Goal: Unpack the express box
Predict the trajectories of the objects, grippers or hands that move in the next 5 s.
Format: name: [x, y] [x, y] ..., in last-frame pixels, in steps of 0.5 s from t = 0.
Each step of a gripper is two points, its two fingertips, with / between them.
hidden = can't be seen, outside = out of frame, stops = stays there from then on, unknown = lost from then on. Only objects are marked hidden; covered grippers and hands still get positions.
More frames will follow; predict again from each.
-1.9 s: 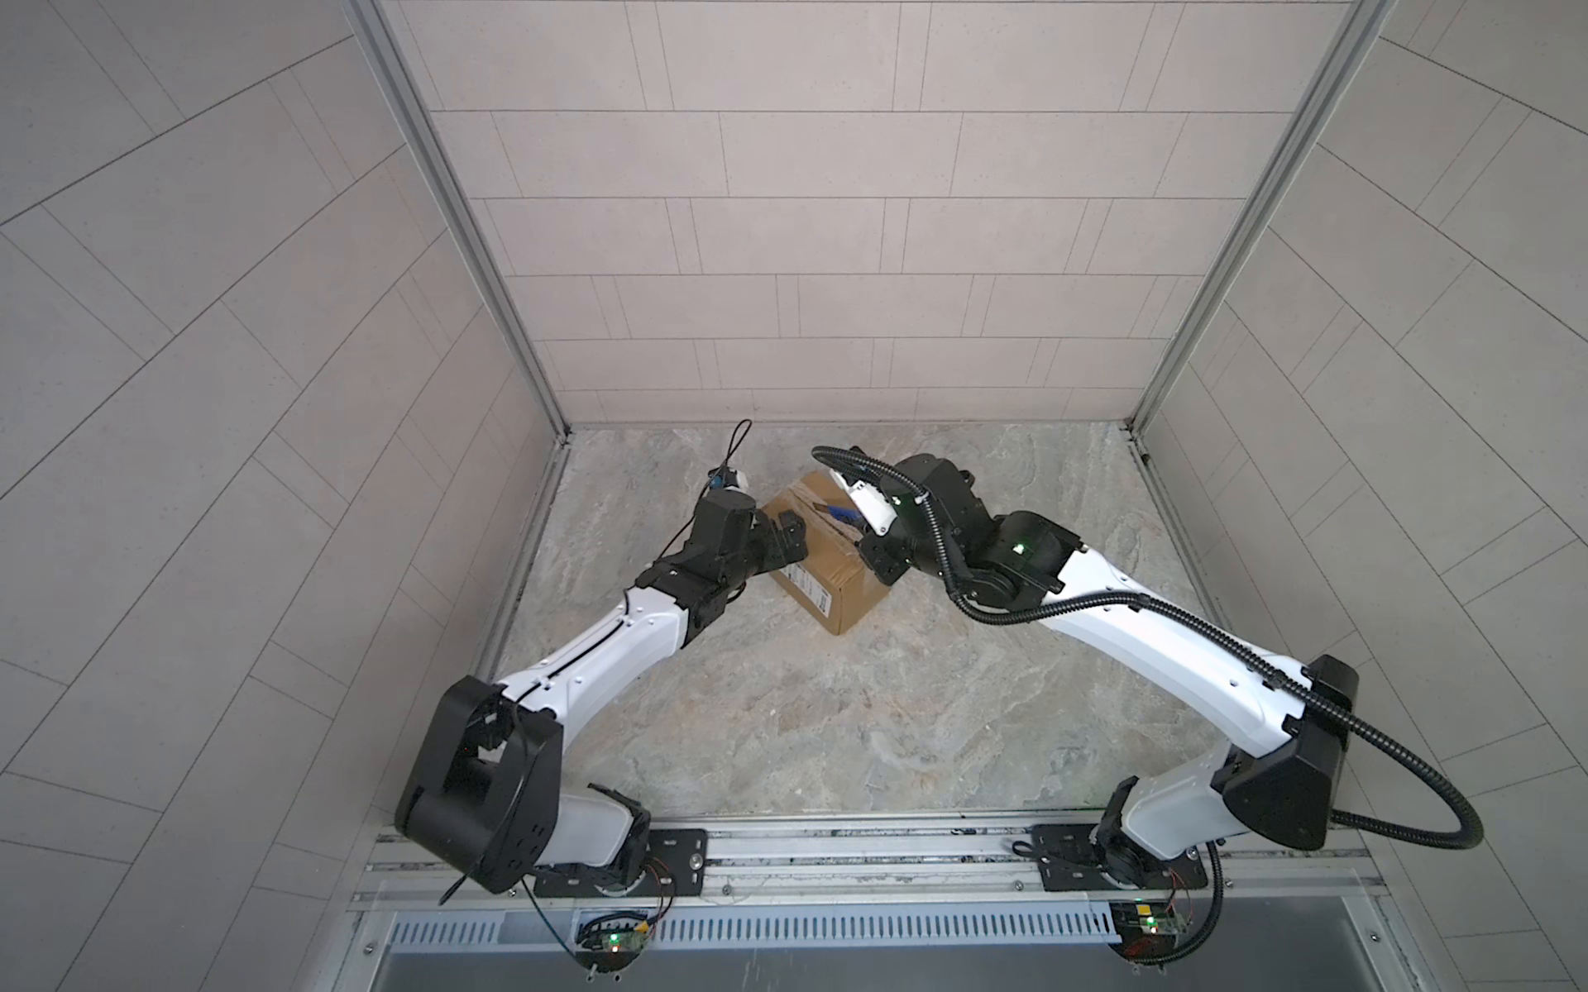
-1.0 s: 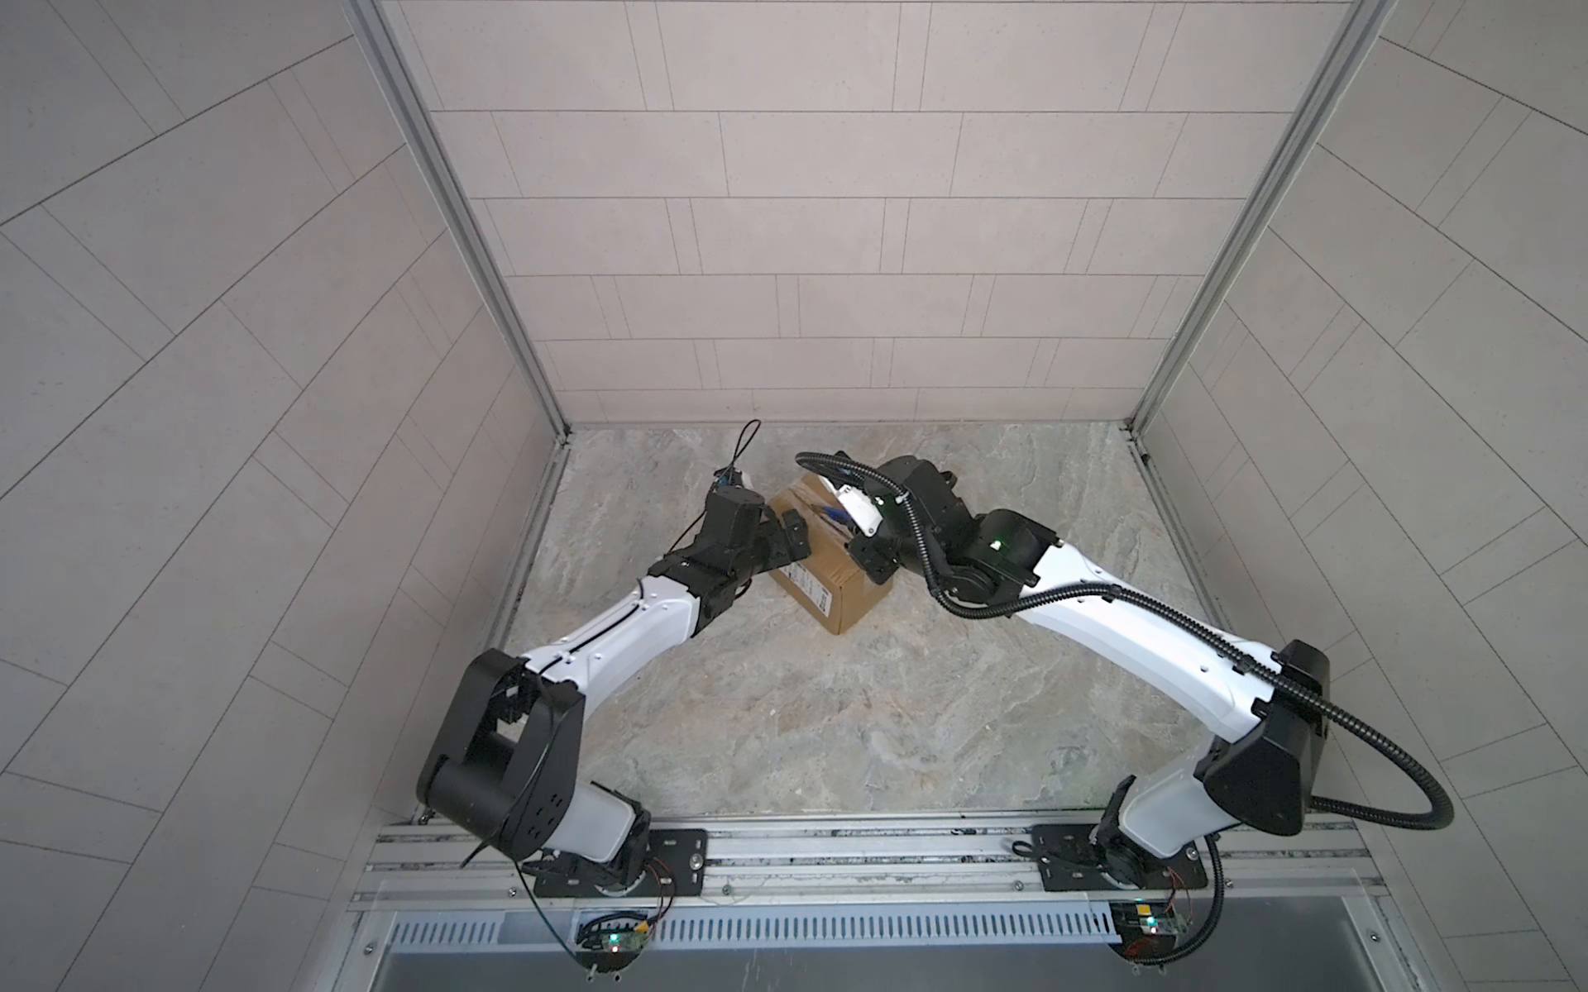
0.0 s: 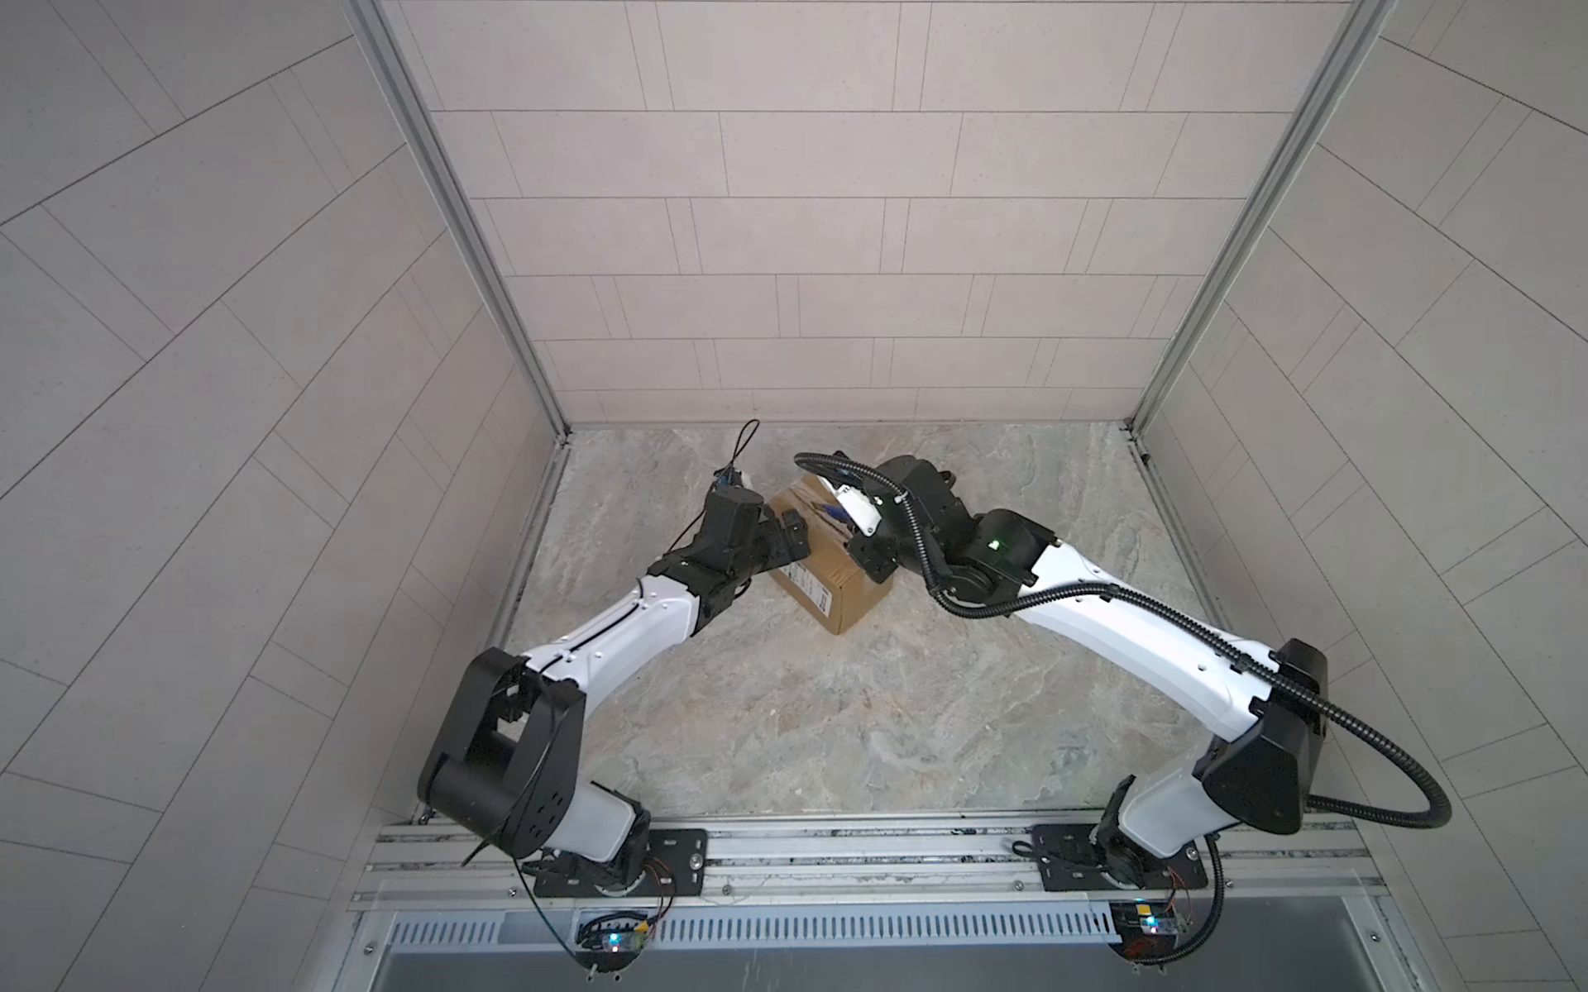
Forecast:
blue utility knife: [844, 521] [844, 521] [844, 521] [844, 521] [847, 522] [849, 525] [848, 527] [847, 529] [851, 533] [863, 542] [875, 548]
right gripper: [846, 531]/[854, 518] [846, 531]/[854, 518] [846, 531]/[854, 518] [848, 532]/[855, 520] [852, 535]/[859, 522] [855, 537]/[862, 525] [854, 539]/[861, 527] [852, 541]/[859, 529] [857, 545]/[864, 533] [871, 555]/[878, 543] [882, 563]/[890, 551]

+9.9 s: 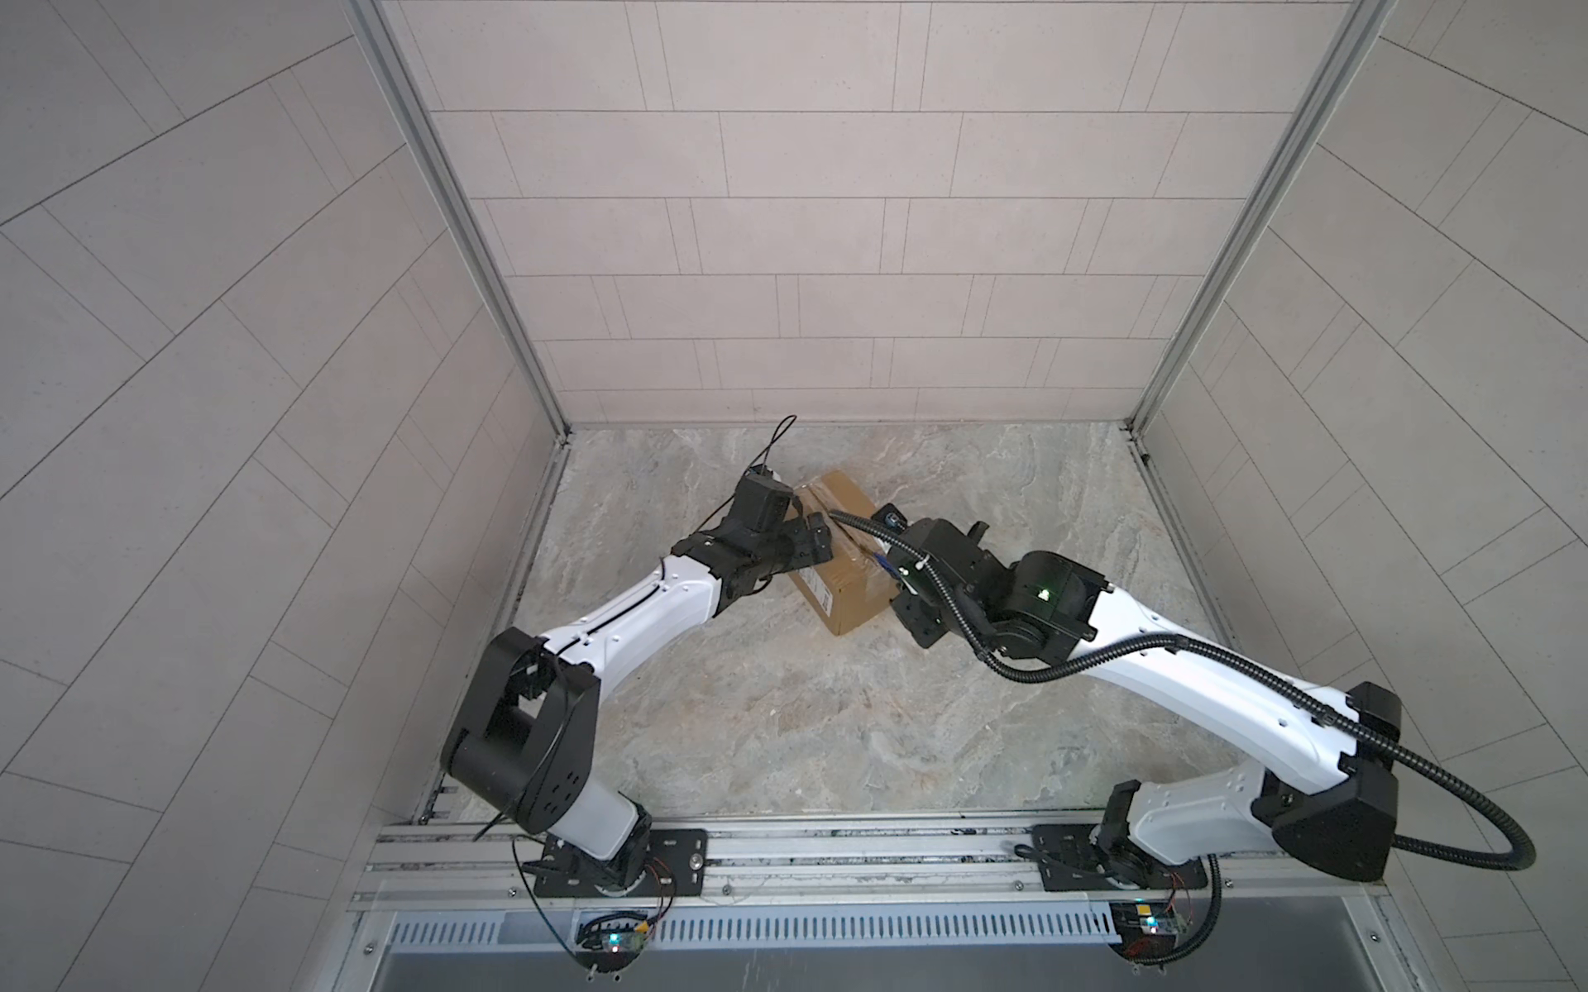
blue utility knife: [893, 570] [893, 570] [893, 570] [893, 570] [893, 570] [903, 580] [893, 575] [920, 564] [939, 567] [929, 559] [904, 525]
left gripper: [831, 553]/[826, 523] [831, 552]/[826, 522] [831, 551]/[826, 522] [831, 550]/[826, 520] [829, 548]/[824, 518] [829, 548]/[824, 518] [821, 543]/[816, 513] [816, 543]/[810, 513] [797, 511]/[789, 483] [786, 499]/[779, 472] [788, 527]/[785, 502]
right gripper: [893, 583]/[906, 573] [893, 583]/[906, 573] [893, 583]/[906, 573] [893, 583]/[906, 573] [893, 583]/[906, 573] [906, 593]/[916, 583] [896, 590]/[906, 580] [931, 581]/[941, 571] [949, 586]/[959, 577] [933, 576]/[943, 569] [905, 540]/[916, 533]

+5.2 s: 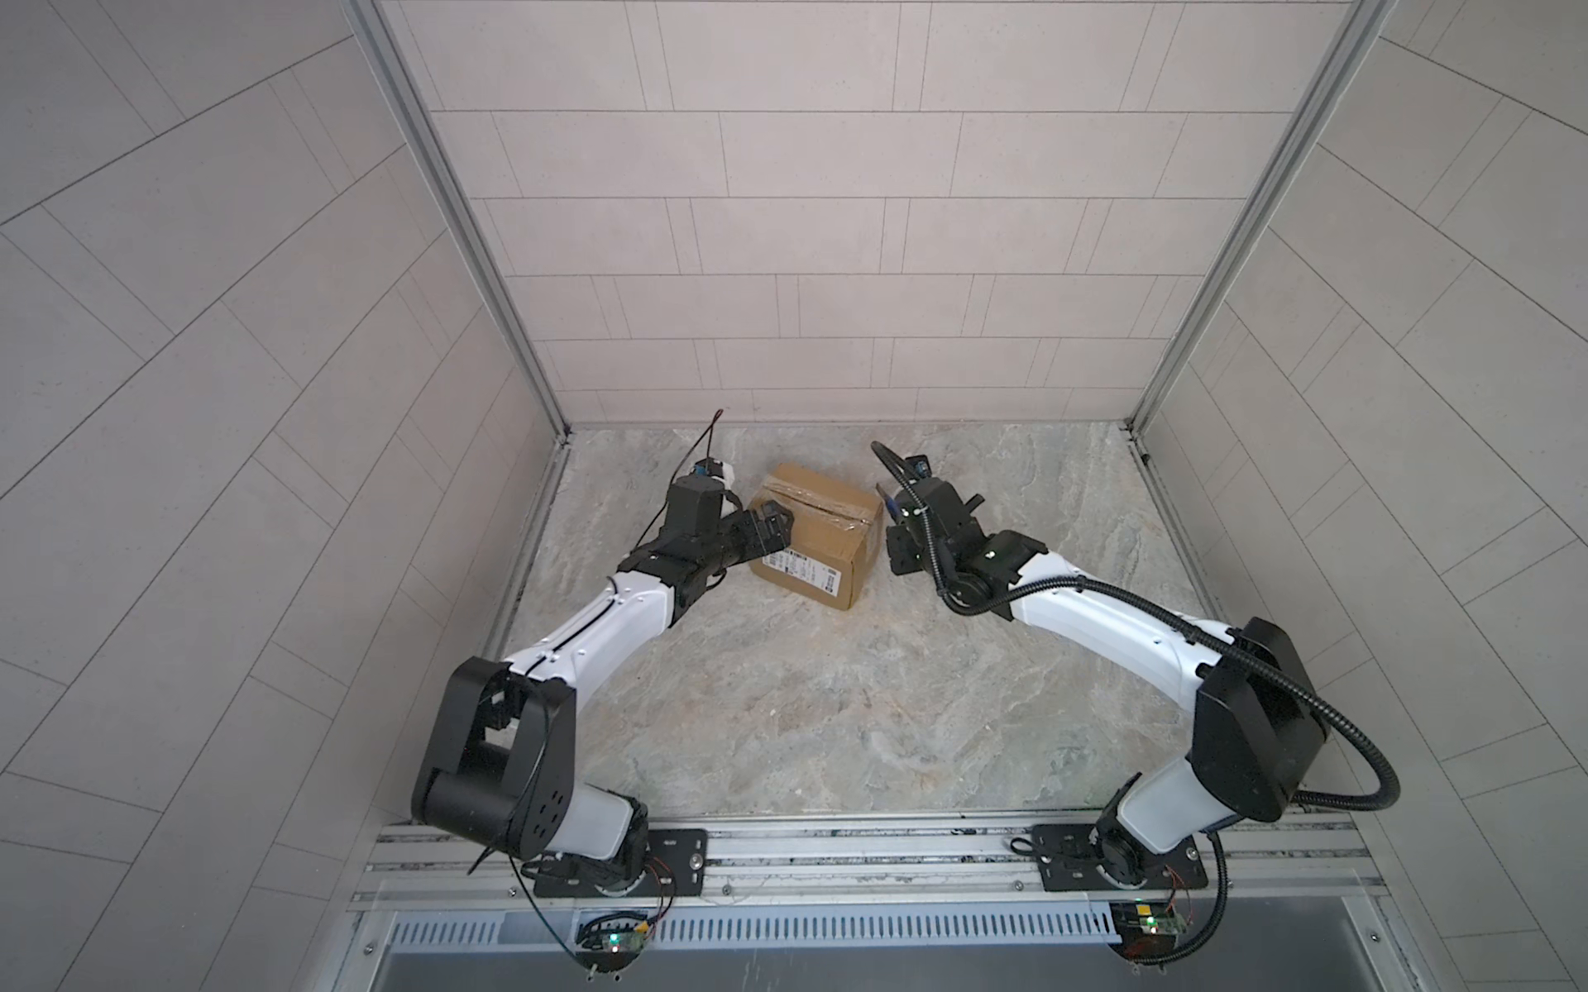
brown cardboard box: [816, 533] [814, 536] [814, 534] [815, 531] [816, 527] [821, 526] [825, 528] [832, 530] [842, 532] stops
blue utility knife: [893, 511] [950, 536] [917, 552] [906, 542] [906, 518] [890, 492] [919, 489] [935, 500] [922, 511] [921, 512] [928, 494]
left gripper: [789, 538]/[787, 513] [779, 511]/[772, 486] [787, 524]/[783, 501] [786, 526]/[784, 502] [782, 522]/[780, 497] [805, 547]/[805, 523] [789, 542]/[788, 517] [787, 537]/[787, 512] [817, 556]/[821, 530] [837, 568]/[844, 540] [836, 562]/[840, 531]
right gripper: [893, 526]/[906, 518] [958, 558]/[970, 551] [928, 573]/[939, 564] [915, 560]/[925, 550] [911, 534]/[921, 524] [895, 507]/[905, 497] [923, 505]/[934, 496] [938, 517]/[950, 509] [927, 526]/[937, 517] [926, 527]/[936, 517] [934, 510]/[944, 502]

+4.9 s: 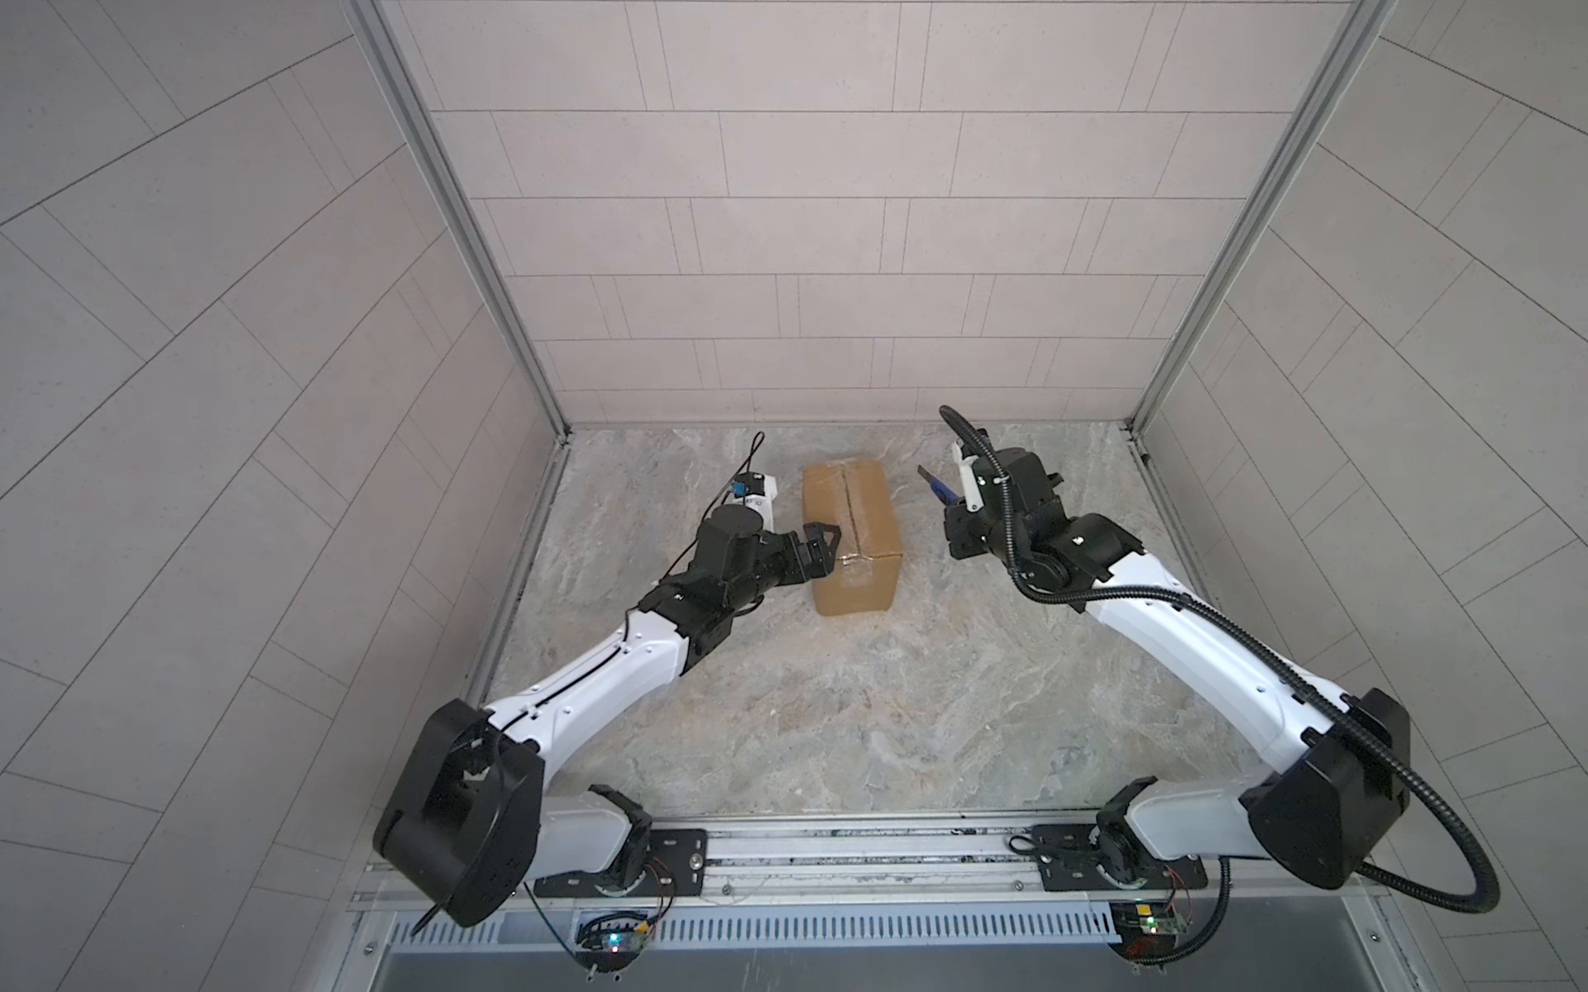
blue utility knife: [943, 494] [886, 494] [890, 503] [879, 506] [873, 513] [870, 514] [866, 516] [867, 512] [872, 519] [877, 527] [885, 537]
right gripper: [948, 508]/[958, 501] [896, 513]/[906, 503] [896, 520]/[906, 510] [884, 521]/[894, 511] [873, 526]/[886, 516] [869, 526]/[882, 516] [863, 526]/[876, 518] [864, 524]/[877, 517] [869, 532]/[882, 524] [875, 540]/[887, 532] [885, 550]/[897, 540]

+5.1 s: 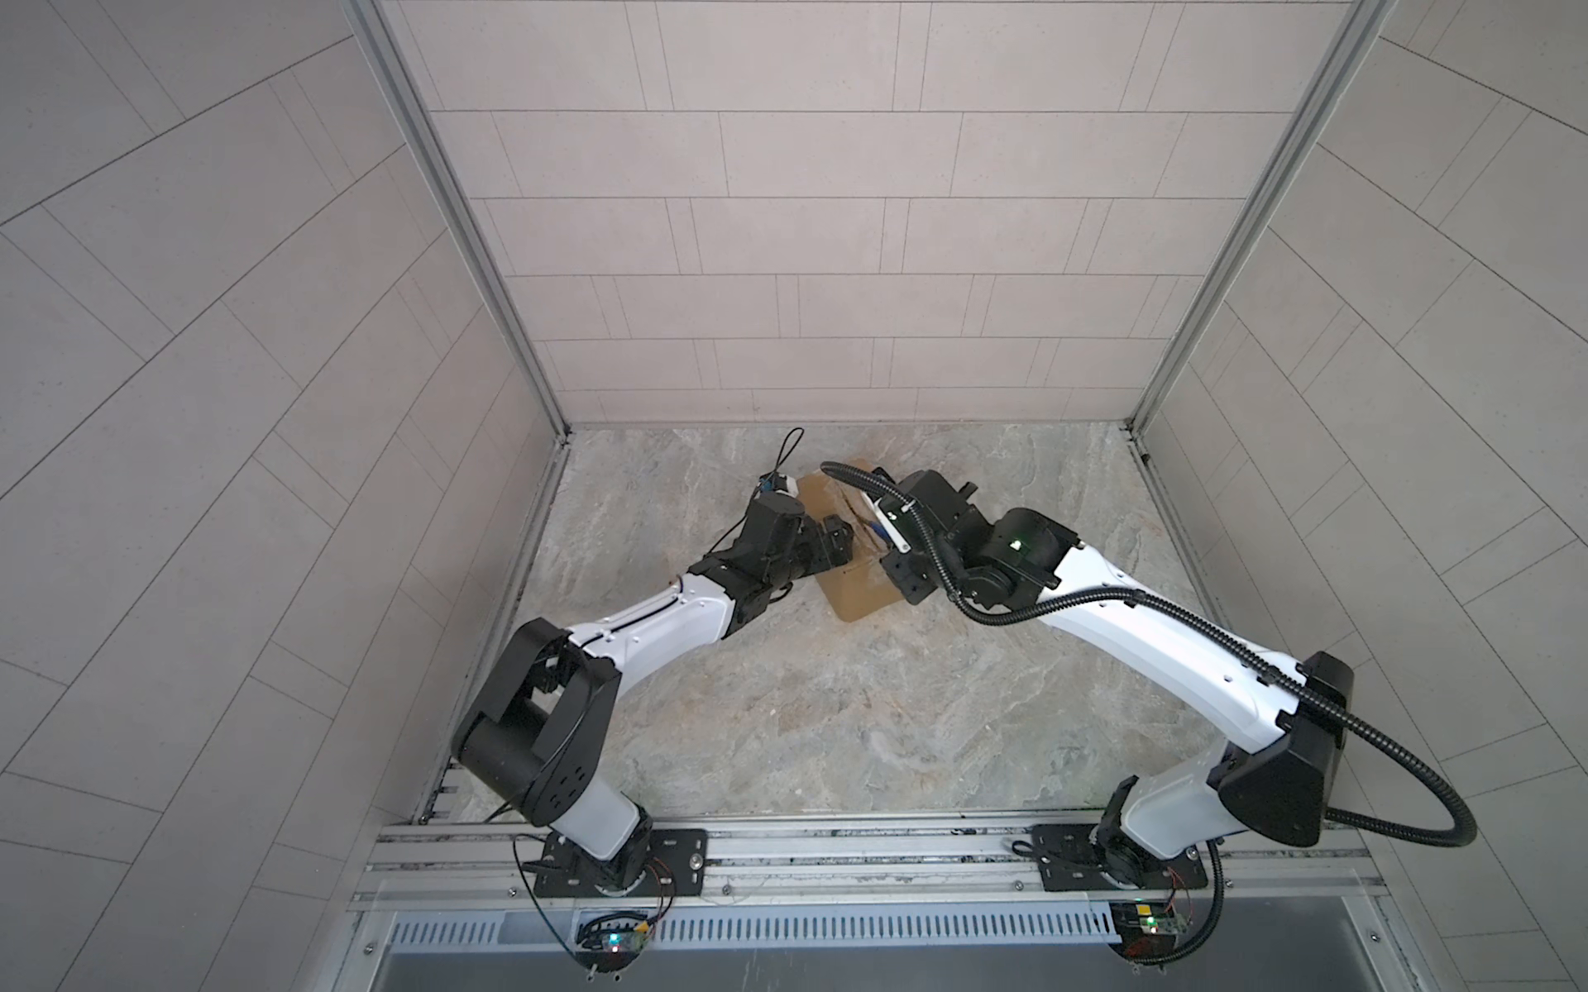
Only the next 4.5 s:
blue utility knife: [886, 538] [881, 541] [879, 541] [879, 541] [880, 544] [873, 546] stops
right gripper: [886, 551]/[898, 541] [881, 553]/[893, 543] [879, 553]/[892, 543] [879, 553]/[891, 544] [880, 557]/[893, 547] [874, 558]/[885, 547] [867, 559]/[877, 547] [865, 563]/[875, 552] stops

